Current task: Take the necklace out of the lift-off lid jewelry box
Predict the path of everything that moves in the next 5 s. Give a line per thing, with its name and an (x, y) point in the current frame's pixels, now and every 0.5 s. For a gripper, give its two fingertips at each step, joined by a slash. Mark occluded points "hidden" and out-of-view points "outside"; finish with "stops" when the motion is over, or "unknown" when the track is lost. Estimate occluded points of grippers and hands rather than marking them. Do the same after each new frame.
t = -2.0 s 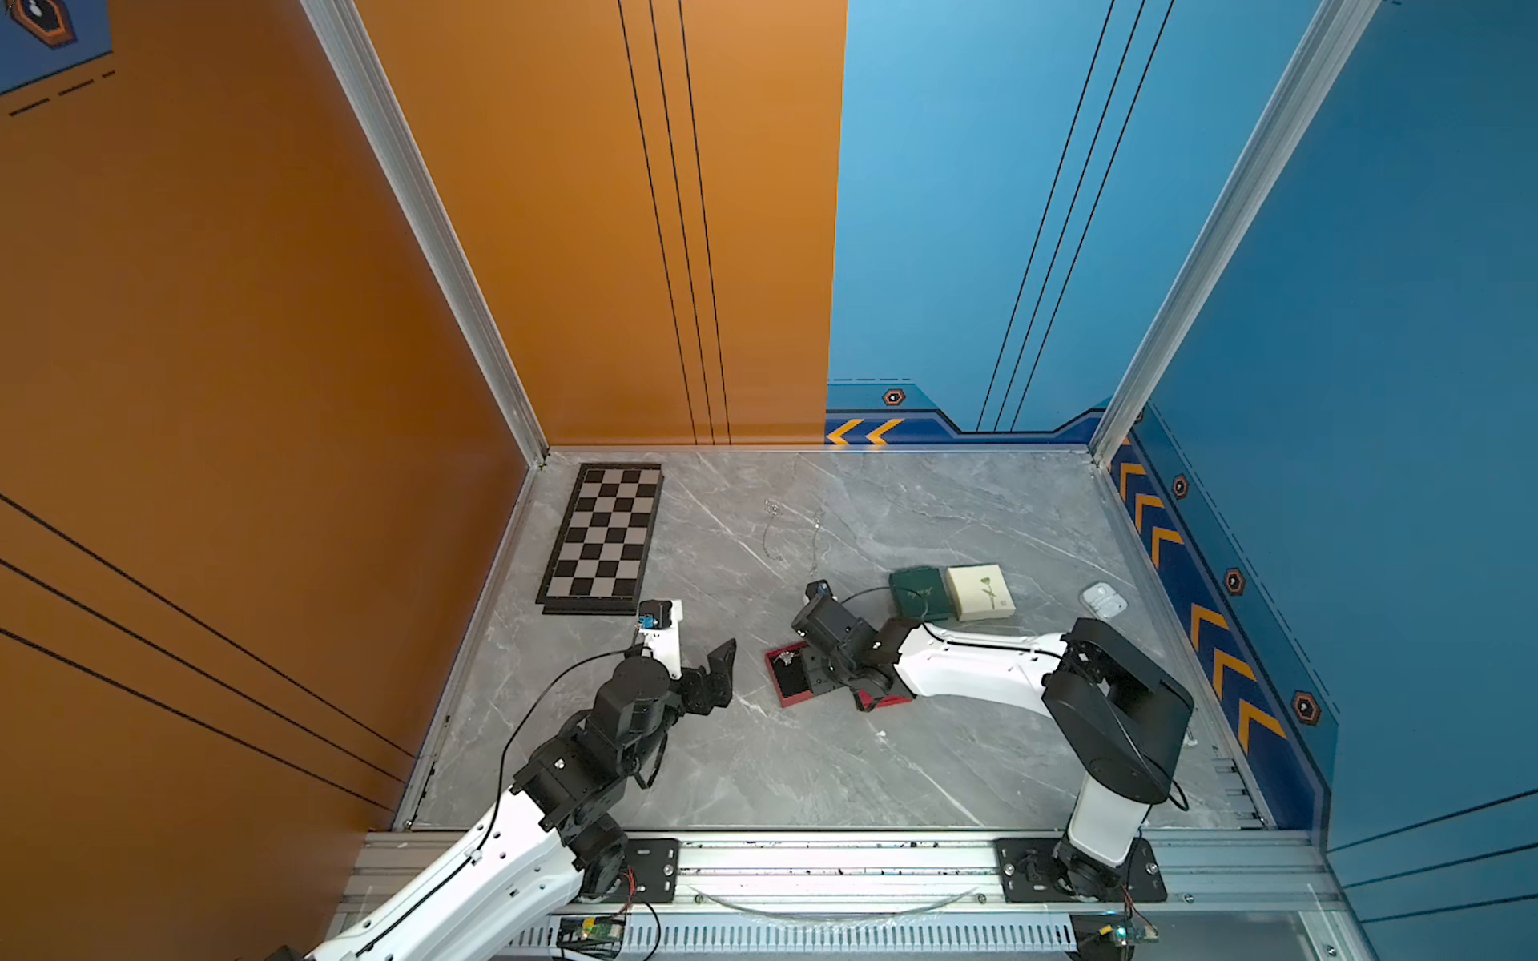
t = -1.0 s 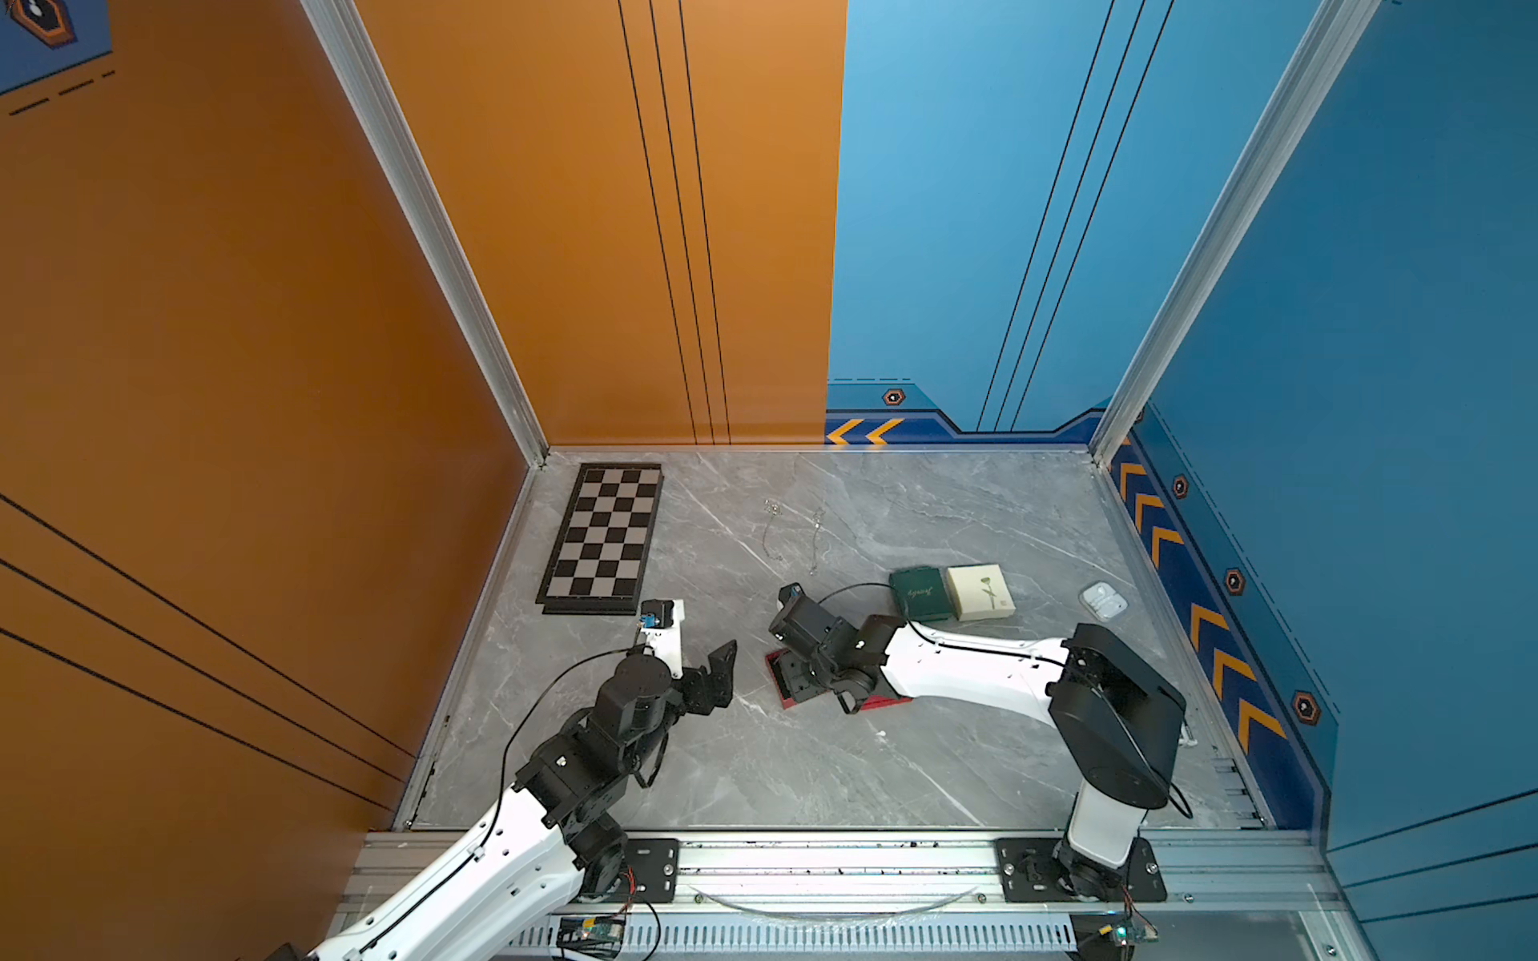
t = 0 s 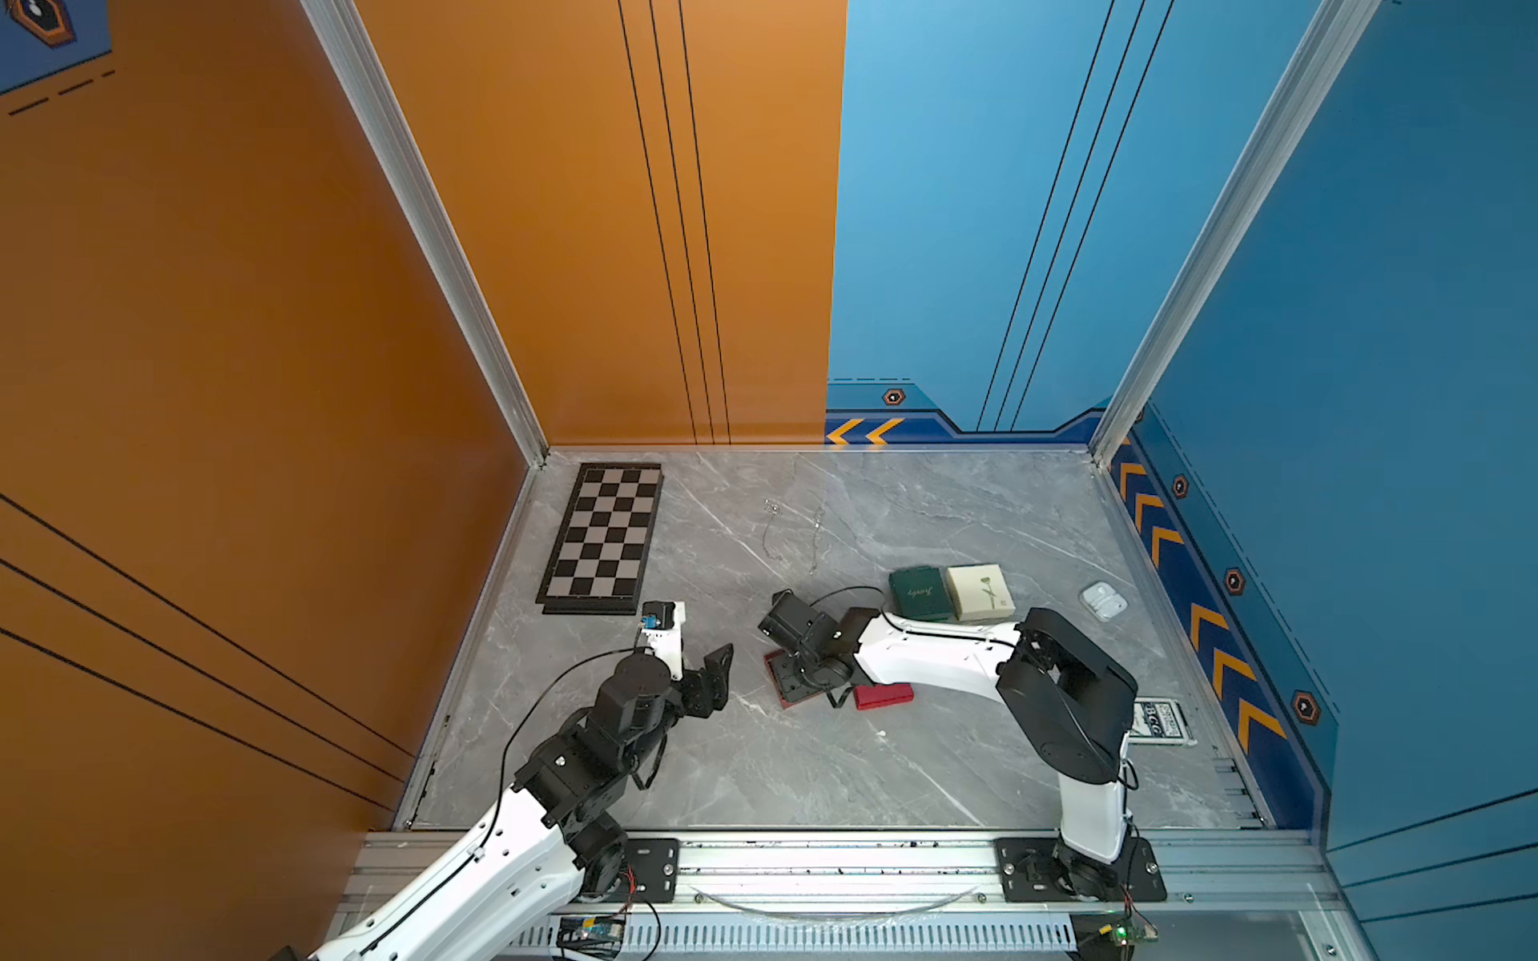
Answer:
black foam insert: hidden hidden (791, 658) (784, 626) (779, 598) (775, 593) (773, 592) (771, 593) (770, 597) (768, 604) (767, 609)
thin silver necklace: hidden hidden hidden (780, 622) (777, 596) (772, 591) (768, 592) (767, 593) (765, 598) (766, 611) (767, 617)
robot's left gripper: (684, 643)/(731, 649) (684, 645)/(730, 650) (687, 648)/(731, 653) (710, 637)/(750, 642) (743, 637)/(774, 640) (752, 624)/(778, 625) (759, 619)/(776, 618) (768, 616)/(775, 615) (771, 617)/(772, 617) (763, 630)/(764, 630) (761, 633)/(762, 633)
robot's right gripper: (793, 677)/(798, 675) (798, 674)/(800, 673) (792, 663)/(794, 662) (792, 632)/(793, 631) (788, 601)/(789, 600) (780, 597)/(781, 596) (776, 600)/(777, 599) (772, 602)/(773, 601) (770, 604)/(772, 602) (772, 605)/(784, 598) (771, 615)/(786, 606)

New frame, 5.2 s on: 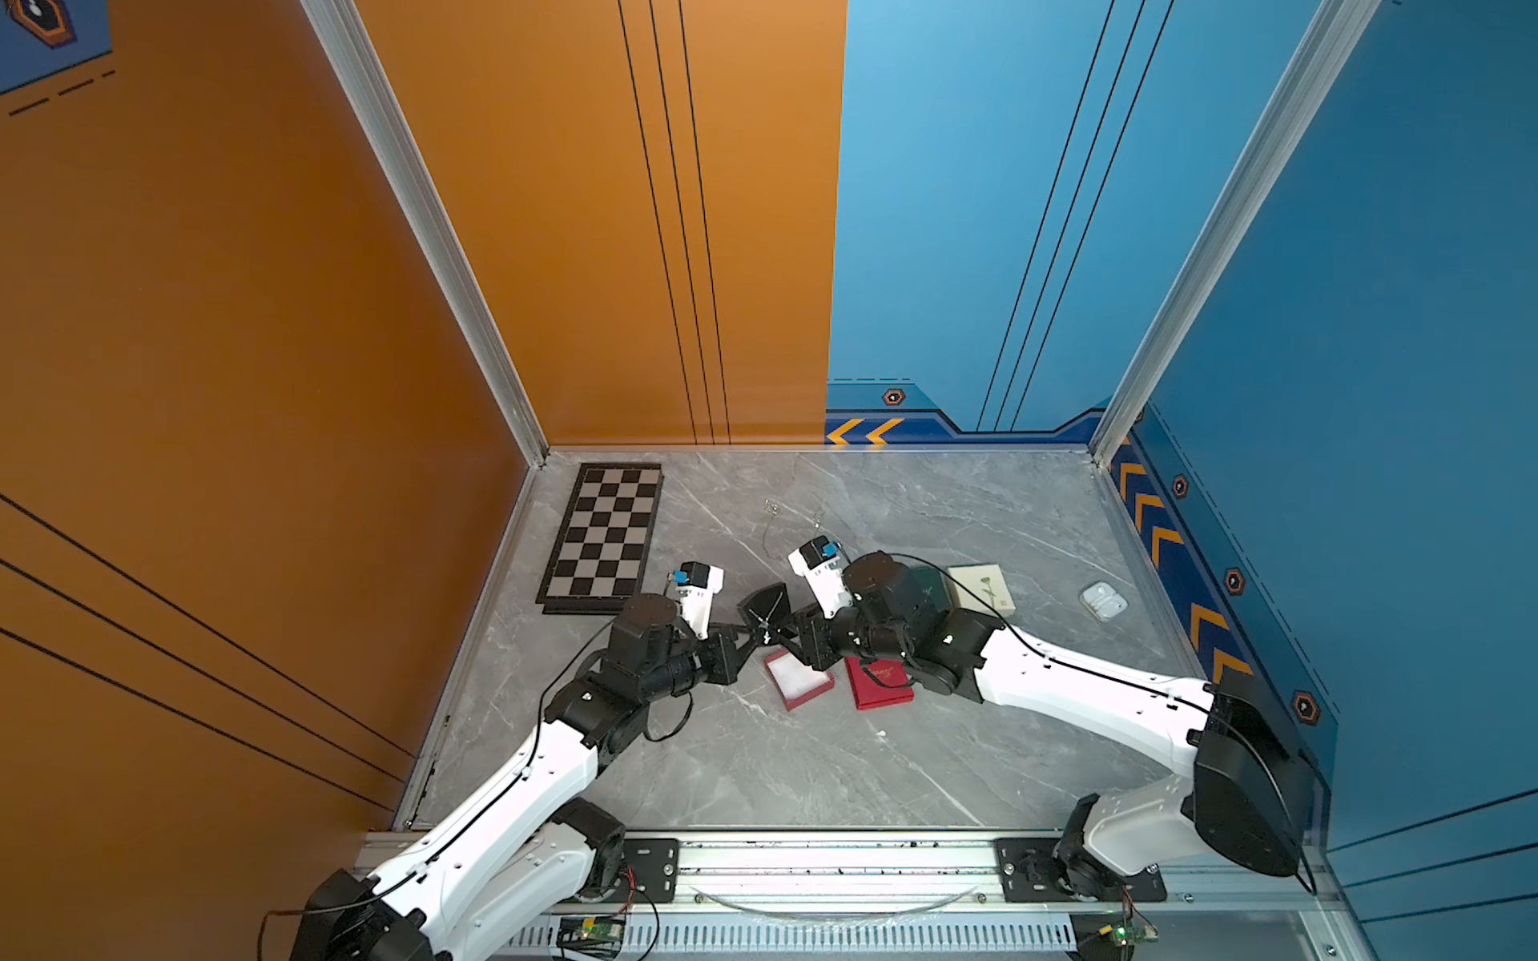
black foam insert: (767, 610) (766, 610) (764, 610) (764, 608) (762, 608) (769, 615) (776, 622) (789, 633) (804, 640) (798, 635) (763, 623)
thin silver necklace: (767, 617) (766, 615) (764, 615) (763, 613) (759, 613) (759, 604) (759, 595) (769, 587) (794, 569) (823, 550) (844, 546)
robot's left gripper: (761, 633)/(762, 633) (761, 633)/(762, 633) (761, 632)/(761, 632) (761, 632)/(761, 632) (759, 631)/(759, 631) (759, 630)/(760, 630) (766, 637)/(767, 637) (783, 652)/(783, 653) (799, 657)/(800, 658) (803, 661)/(803, 661) (743, 633)/(744, 633)
robot's right gripper: (770, 631)/(785, 623) (763, 639)/(777, 632) (761, 635)/(769, 631) (755, 632)/(763, 628) (753, 633)/(757, 632) (759, 619)/(760, 619) (760, 578)/(762, 577) (765, 557)/(766, 556) (788, 537)/(790, 537) (816, 512)/(817, 512) (832, 514)/(833, 514)

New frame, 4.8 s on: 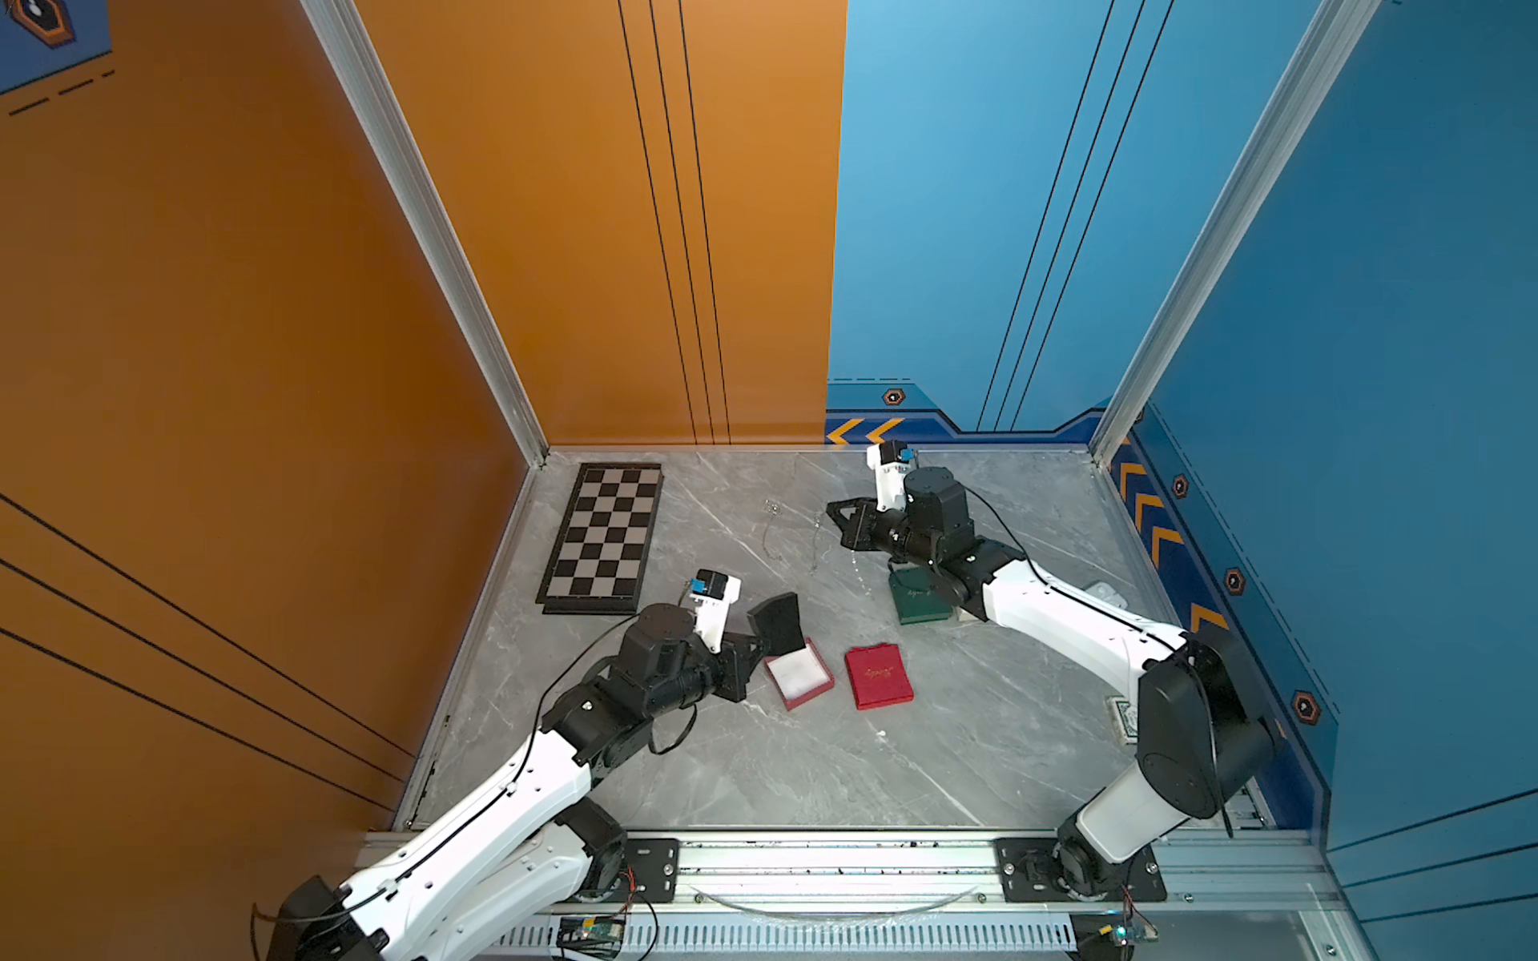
black foam insert: (776, 625) (745, 620) (740, 622) (740, 622) (740, 622) (740, 622) (742, 624) (757, 615) (771, 609) (781, 608) (789, 621)
thin silver necklace: (839, 543) (851, 551) (853, 564) (858, 551) (858, 532) (860, 520) stops
robot's left gripper: (767, 643)/(768, 643) (737, 640)/(738, 640) (734, 642)/(734, 642) (732, 641)/(733, 641) (733, 642)/(734, 642) (733, 641)/(734, 641) (734, 643)/(735, 643) (749, 634)/(749, 634) (776, 627)/(777, 627) stops
robot's right gripper: (829, 508)/(830, 508) (834, 525)/(836, 525) (844, 544)/(845, 545) (856, 521)/(858, 522) (860, 500)/(861, 500) (864, 481)/(865, 481) (878, 475)/(892, 481) (858, 496)/(877, 503) (800, 573)/(820, 575) (790, 603)/(803, 602) (801, 609)/(802, 609)

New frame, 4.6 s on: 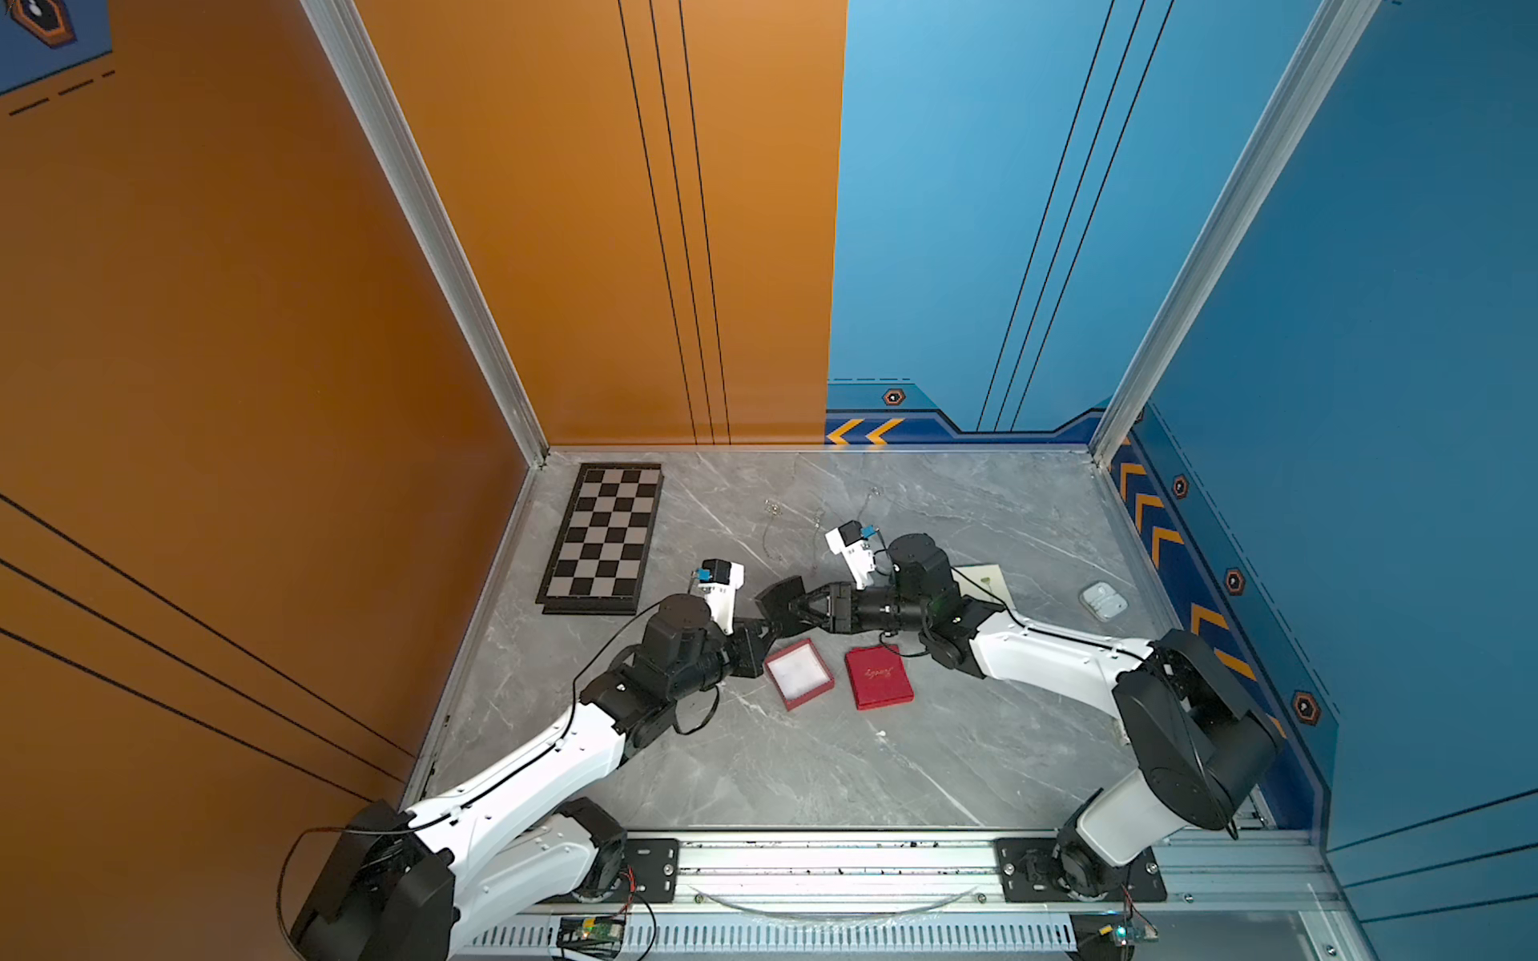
black foam insert: (783, 608) (790, 624) (797, 641) (795, 665) stops
robot's left gripper: (780, 626)/(781, 626) (768, 630)/(784, 630) (733, 635)/(766, 636) (744, 649)/(772, 650) (767, 656)/(791, 658) (786, 658)/(807, 661) (791, 669)/(806, 671) (793, 667)/(807, 668) (792, 662)/(807, 663) (769, 646)/(786, 648) (741, 649)/(758, 650)
robot's right gripper: (790, 606)/(800, 606) (804, 614)/(805, 614) (811, 635)/(812, 635) (805, 660)/(806, 659) (809, 660)/(809, 660) (810, 668)/(811, 668) (812, 668)/(814, 668) (810, 666)/(817, 665) (809, 659)/(820, 658) (800, 656)/(811, 655) (799, 667)/(809, 665)

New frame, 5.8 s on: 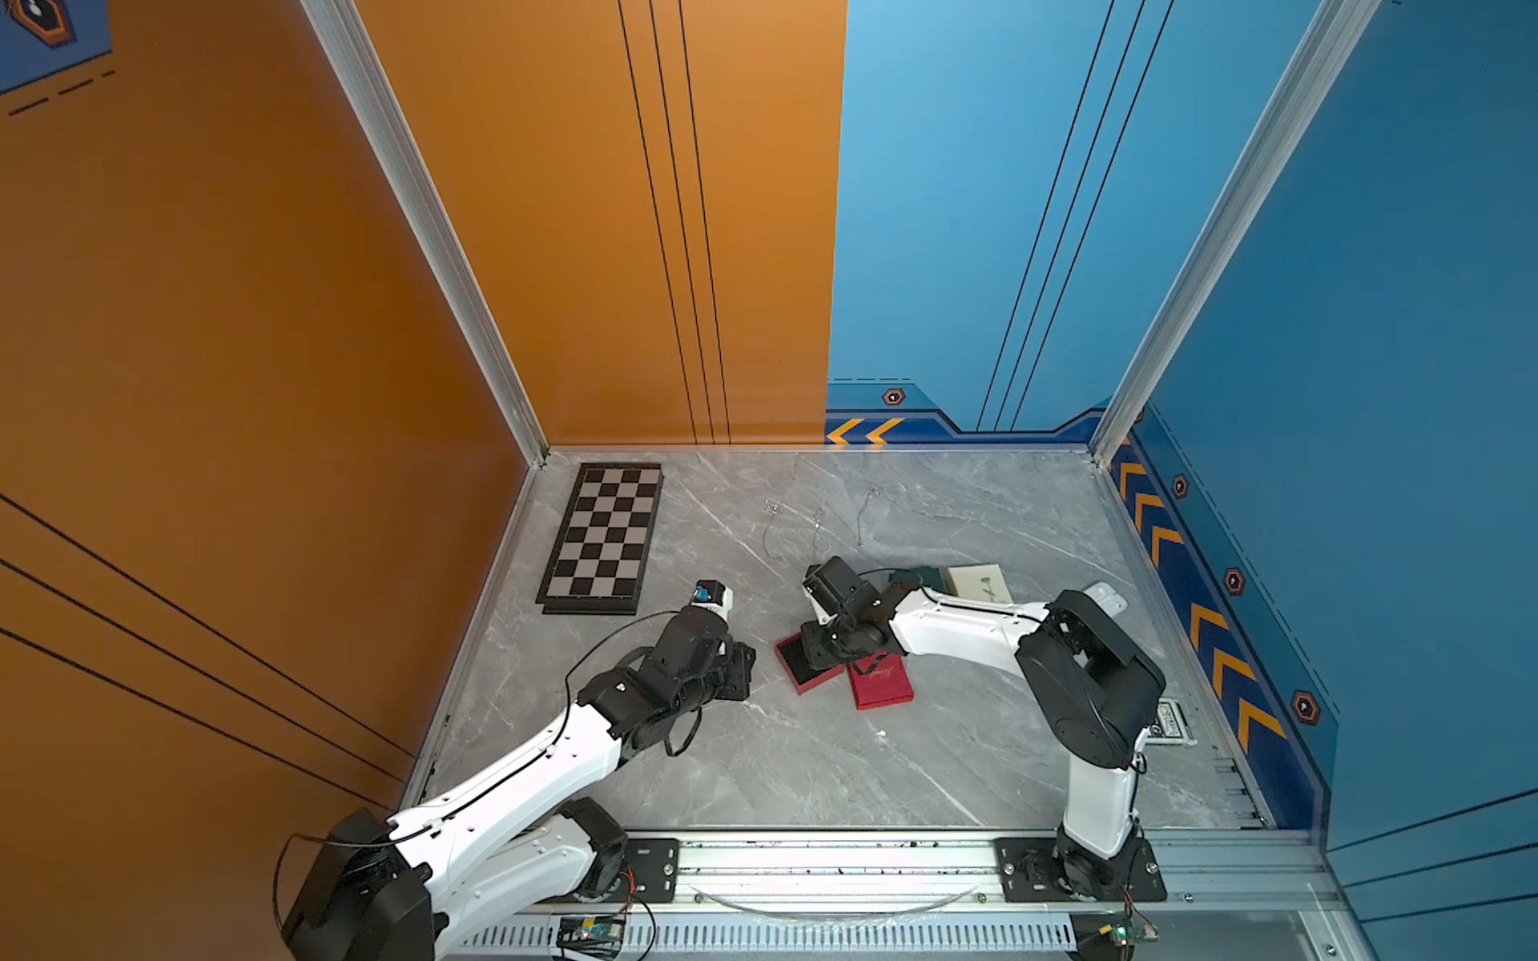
red box lid: (880, 675) (882, 675) (882, 675) (882, 675) (882, 675) (882, 675) (882, 675) (882, 674) (885, 671) (889, 658) (866, 638)
robot's right gripper: (807, 654)/(818, 651) (815, 651)/(829, 648) (829, 637)/(851, 632) (864, 665)/(910, 652) (861, 679)/(914, 662) (856, 678)/(909, 663) (856, 677)/(910, 662) (854, 678)/(907, 664) (859, 675)/(908, 663) (868, 667)/(918, 656) (839, 640)/(886, 624)

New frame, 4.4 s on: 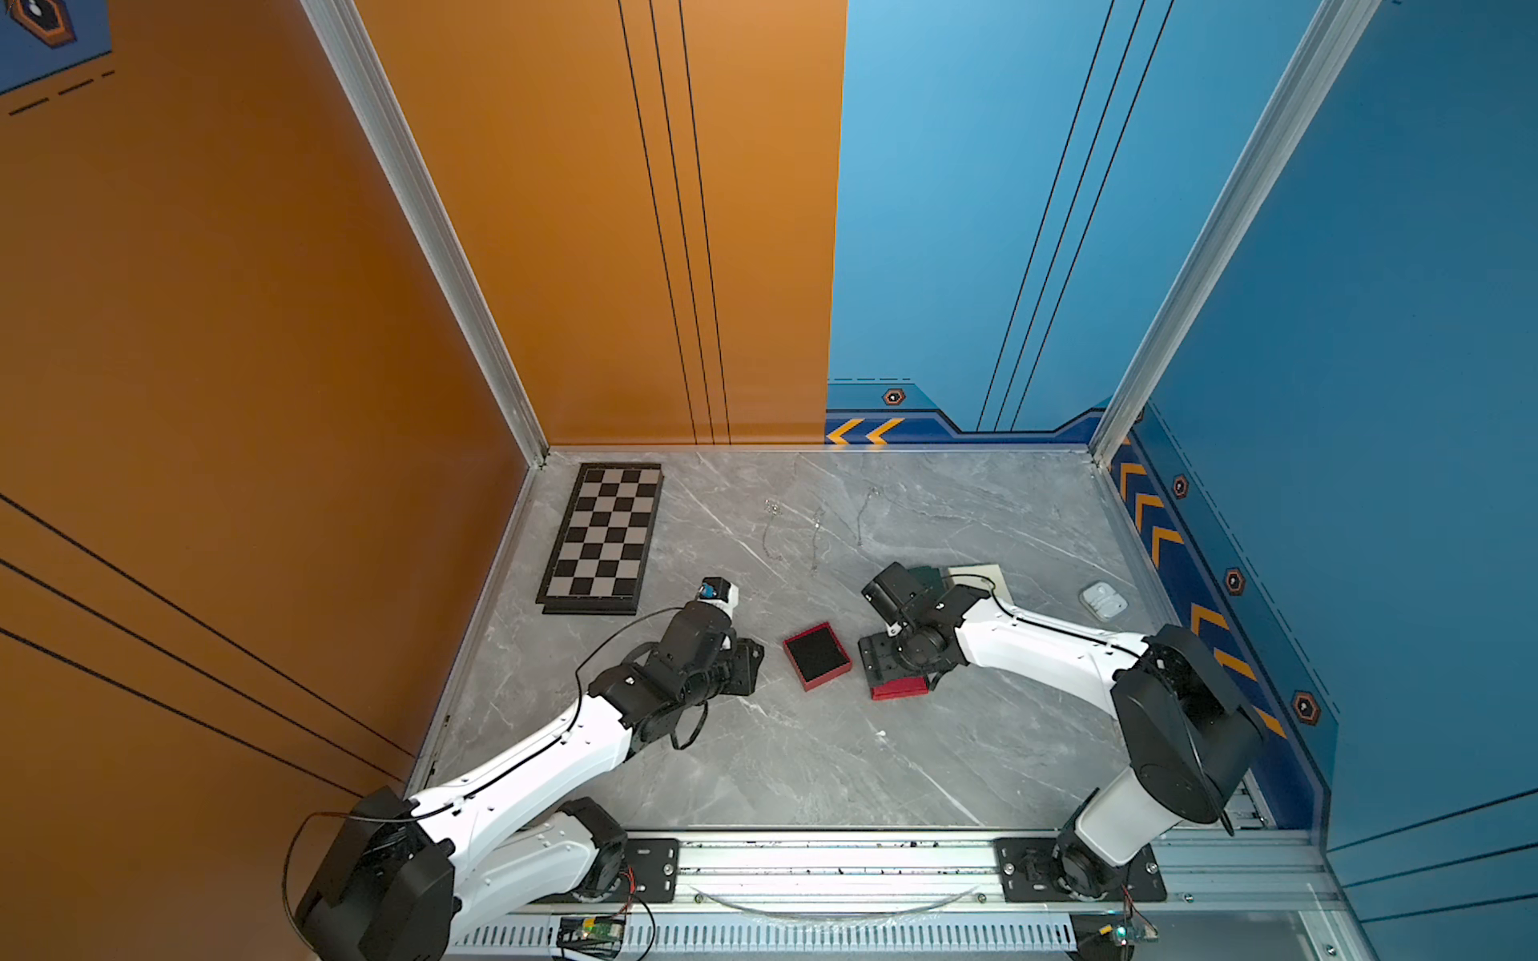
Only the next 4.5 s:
red box lid: (894, 665) (874, 638) (844, 642) (826, 643) stops
robot's right gripper: (868, 669)/(918, 658) (847, 640)/(895, 626) (817, 647)/(862, 627) (801, 652)/(844, 629) stops

